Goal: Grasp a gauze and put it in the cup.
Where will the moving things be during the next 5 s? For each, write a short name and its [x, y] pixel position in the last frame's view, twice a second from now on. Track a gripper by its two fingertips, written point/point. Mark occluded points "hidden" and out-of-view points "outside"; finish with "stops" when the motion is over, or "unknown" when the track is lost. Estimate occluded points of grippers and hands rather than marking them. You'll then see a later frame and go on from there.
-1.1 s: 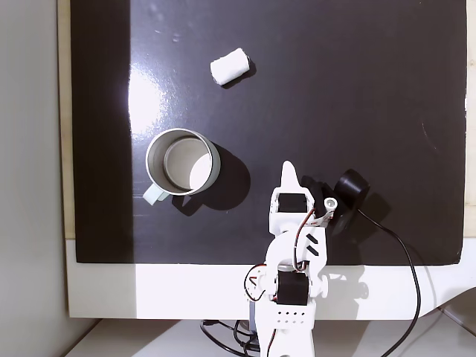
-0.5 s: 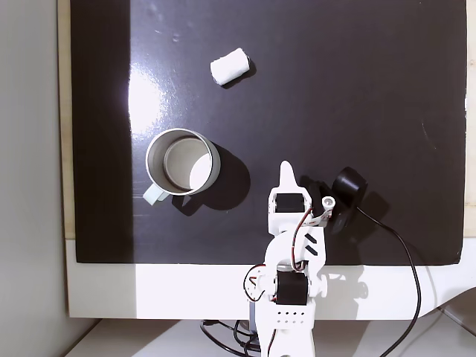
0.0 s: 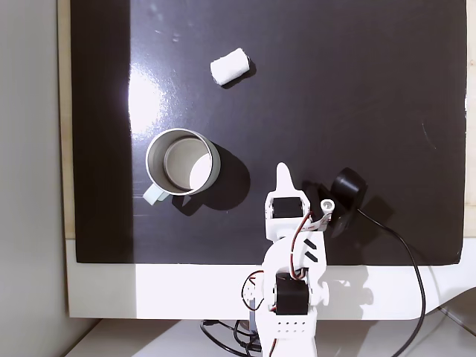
gripper: [284, 163]/[284, 163] [280, 148]/[280, 148] [270, 139]/[270, 139] [253, 109]/[251, 78] [248, 96]/[242, 55] [237, 87]/[230, 48] [226, 88]/[221, 62] [227, 91]/[226, 86] [228, 82]/[228, 77] [197, 109]/[194, 104] [172, 161]/[168, 157]

